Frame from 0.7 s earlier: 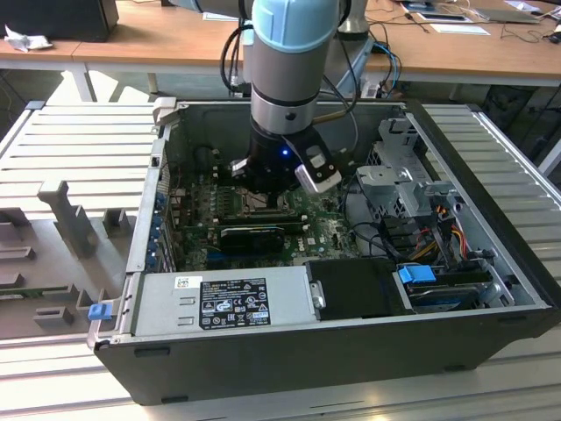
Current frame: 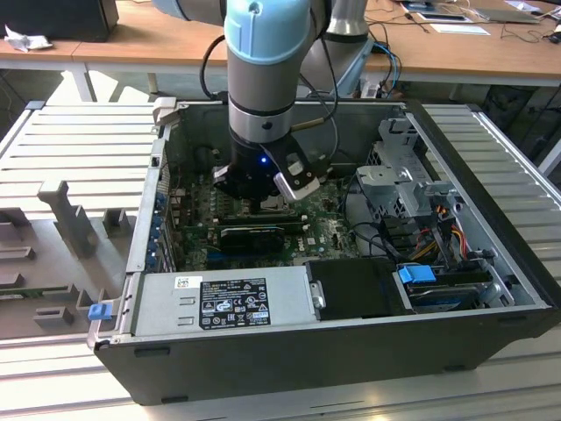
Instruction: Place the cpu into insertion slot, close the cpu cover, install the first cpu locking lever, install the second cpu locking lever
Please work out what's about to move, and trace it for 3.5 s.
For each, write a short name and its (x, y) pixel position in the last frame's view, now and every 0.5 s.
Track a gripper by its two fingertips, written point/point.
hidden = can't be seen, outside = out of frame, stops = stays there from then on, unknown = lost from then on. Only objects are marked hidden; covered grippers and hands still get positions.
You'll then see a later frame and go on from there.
gripper: (256, 210)/(255, 210) (250, 215)/(250, 215) (245, 215)/(245, 215) (244, 215)/(244, 215) (244, 215)/(243, 216) (242, 213)/(241, 213) stops

